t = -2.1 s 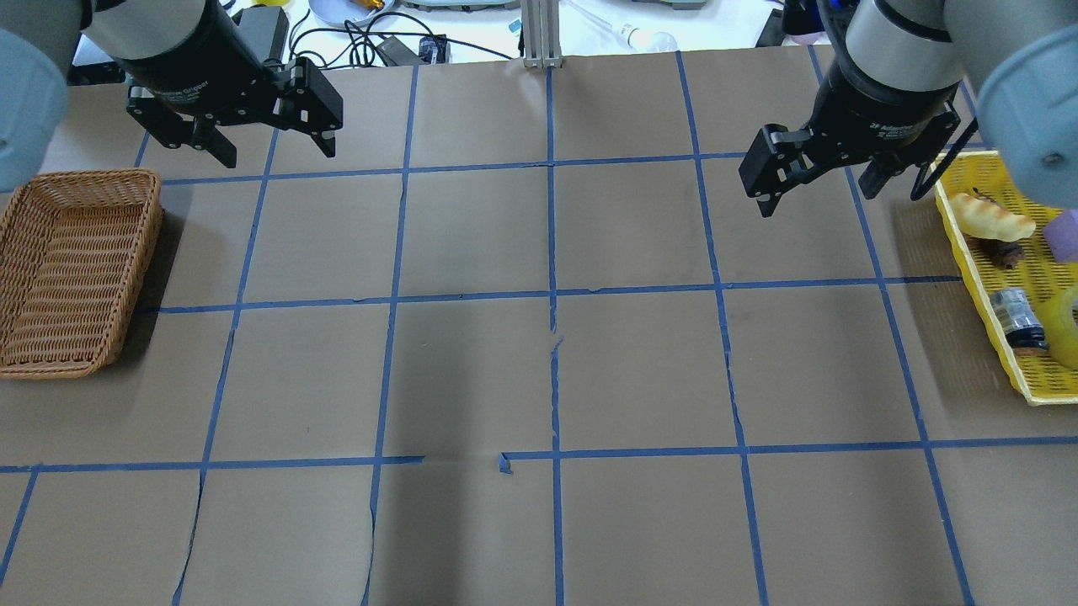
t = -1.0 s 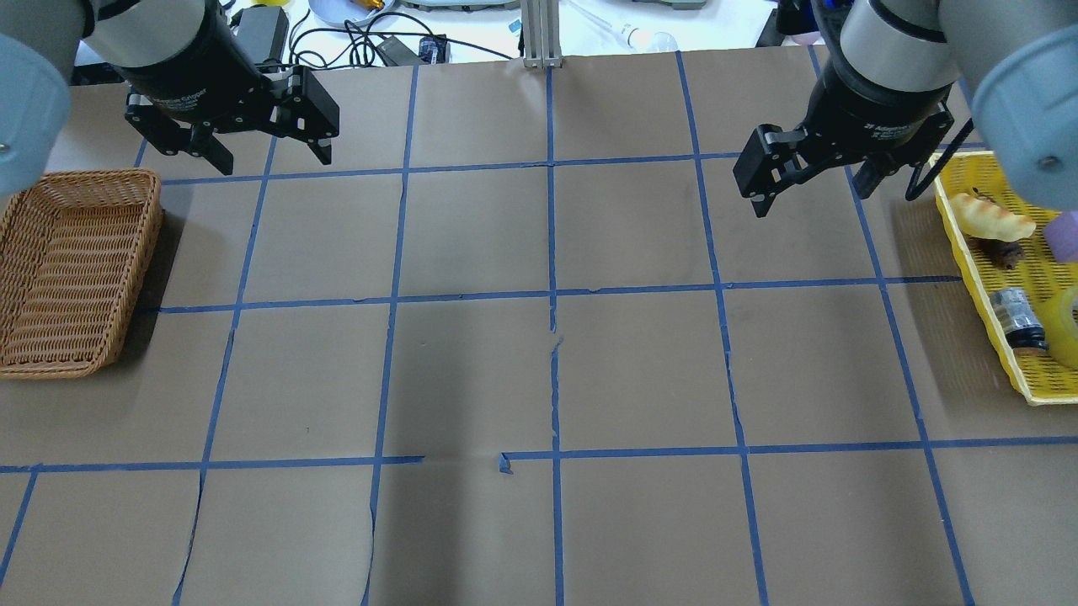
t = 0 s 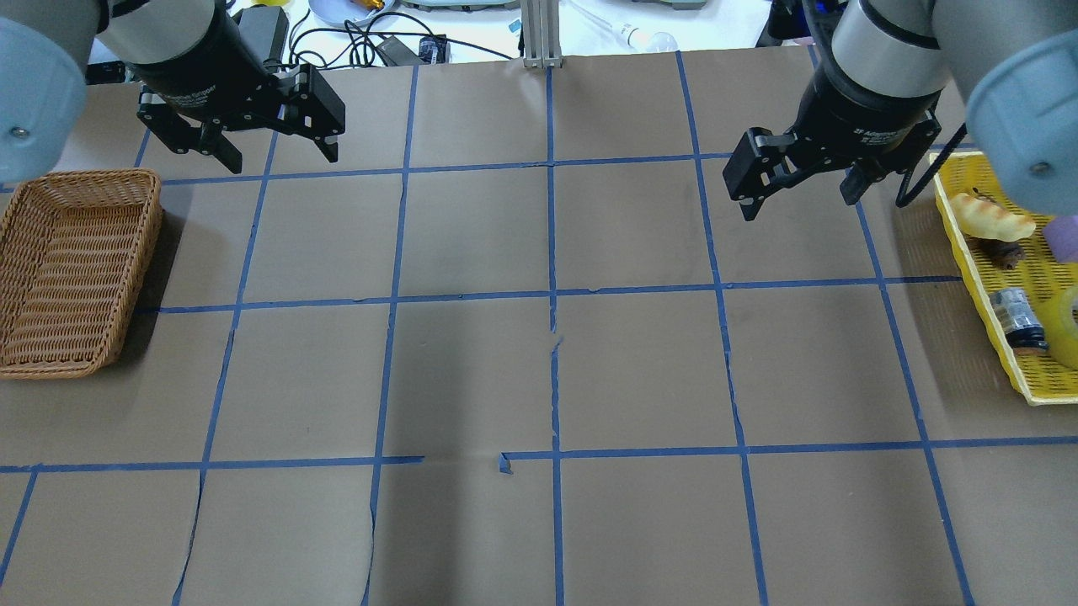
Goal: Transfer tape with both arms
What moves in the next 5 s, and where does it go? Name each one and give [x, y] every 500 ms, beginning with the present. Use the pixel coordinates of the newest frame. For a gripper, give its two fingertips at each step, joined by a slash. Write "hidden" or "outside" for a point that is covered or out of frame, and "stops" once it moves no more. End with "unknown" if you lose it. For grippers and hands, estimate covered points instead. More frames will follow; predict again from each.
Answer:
robot's left gripper: [244, 166]/[332, 154] [245, 140]/[330, 129] [262, 142]/[342, 134] [261, 139]/[341, 132] [270, 147]/[351, 141] [272, 150]/[353, 145] [278, 161]/[357, 156] [285, 171]/[362, 166] [279, 165]/[356, 159] stops
robot's right gripper: [749, 212]/[841, 198] [748, 214]/[840, 200] [746, 209]/[838, 195] [789, 193]/[877, 178] [992, 176]/[1069, 144] outside [1071, 304]/outside [1056, 333]/outside [1055, 344]/outside [1069, 340]/outside [1068, 345]/outside

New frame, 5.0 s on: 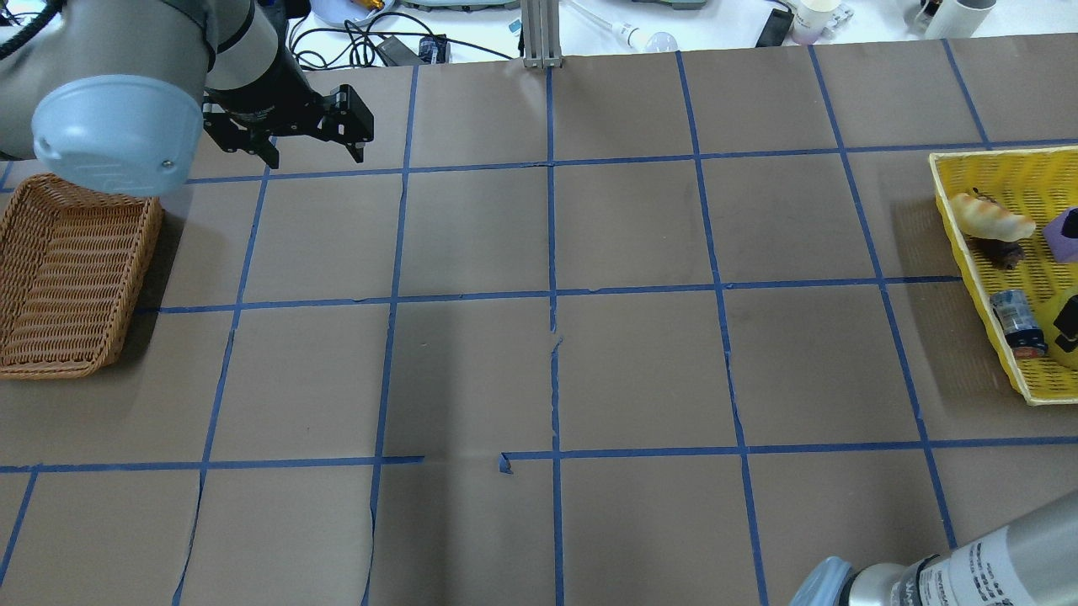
yellow tape roll: [1076, 328] [1076, 328] hidden hidden [878, 242] [665, 233] [569, 250] [551, 261] stops
robot's left gripper: [279, 161]/[357, 154] [274, 158]/[353, 151] [257, 162]/[341, 156] [245, 162]/[332, 156] [246, 165]/[332, 159] [245, 164]/[331, 158] [243, 160]/[330, 153] [243, 160]/[329, 153] [249, 171]/[334, 164] [264, 185]/[346, 173] [326, 203]/[402, 186]
robot's right gripper: [1068, 345]/outside outside outside [1072, 276]/outside [818, 223]/[835, 224] [609, 203]/[622, 208] [536, 228]/[547, 235] [521, 239]/[531, 247] [516, 212]/[557, 236] [641, 134]/[705, 160] [806, 145]/[892, 151]

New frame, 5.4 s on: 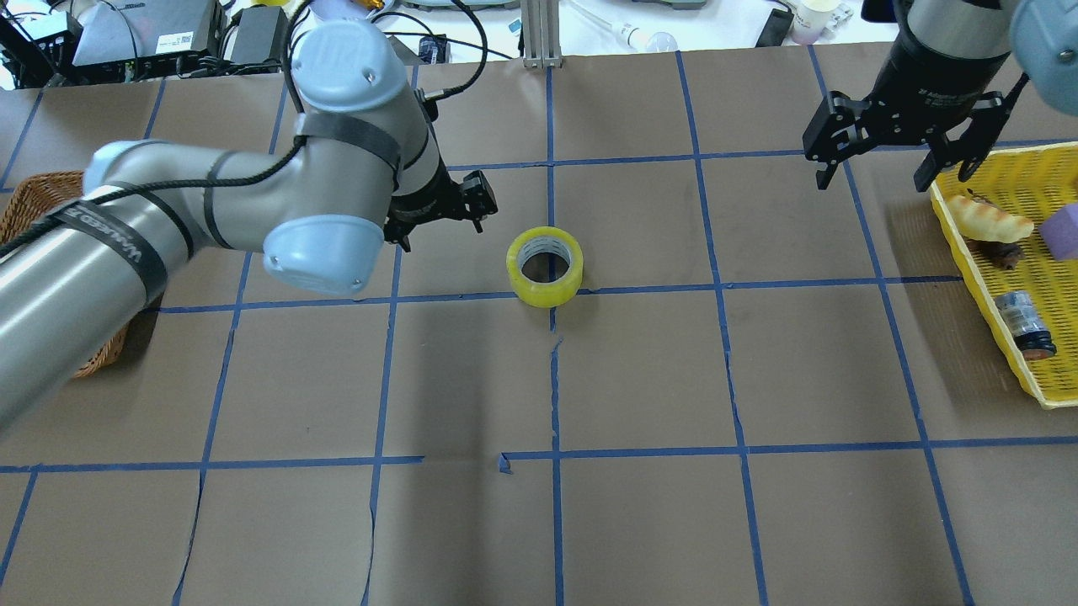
yellow tape roll: [544, 266] [544, 266] [544, 266] [545, 261] [528, 234] [442, 207] [249, 211] [104, 235] [50, 260] [53, 275] [56, 289]
robot's left gripper: [412, 244]/[477, 225] [461, 248]/[520, 231] [481, 256]/[535, 237] [502, 265]/[537, 254] [499, 241]/[512, 237] [430, 205]/[444, 202] [228, 194]/[245, 194] [26, 238]/[42, 237] outside outside/[21, 271] outside/[37, 245]
robot's right gripper: [823, 184]/[915, 186] [773, 201]/[862, 201] [763, 208]/[854, 206] stops

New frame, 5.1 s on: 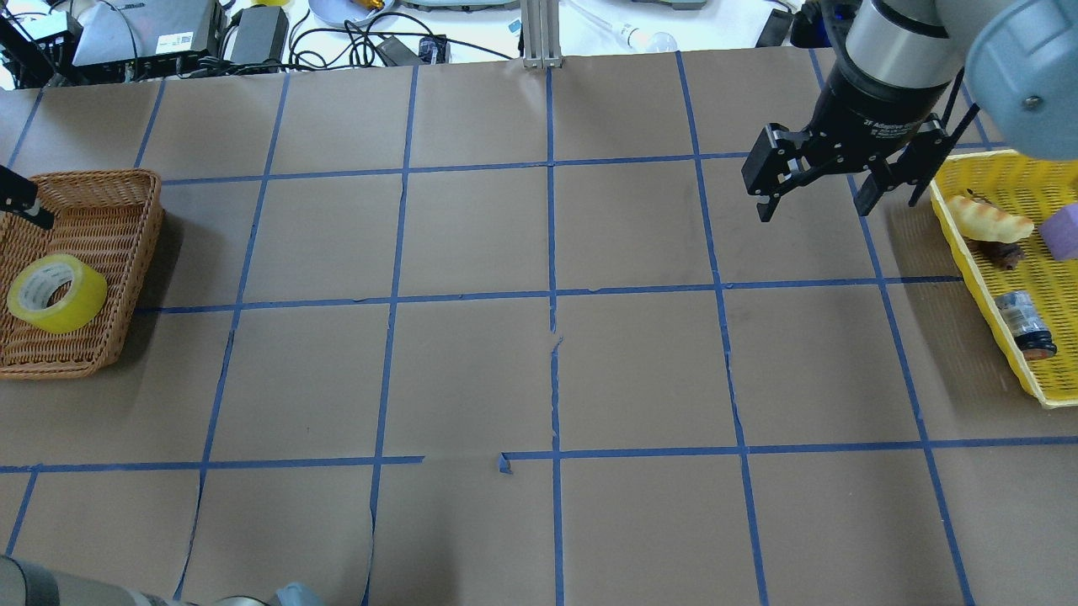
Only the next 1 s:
robot's left gripper: outside/[50, 225] [123, 178]/[201, 154] [244, 151]/[330, 134]

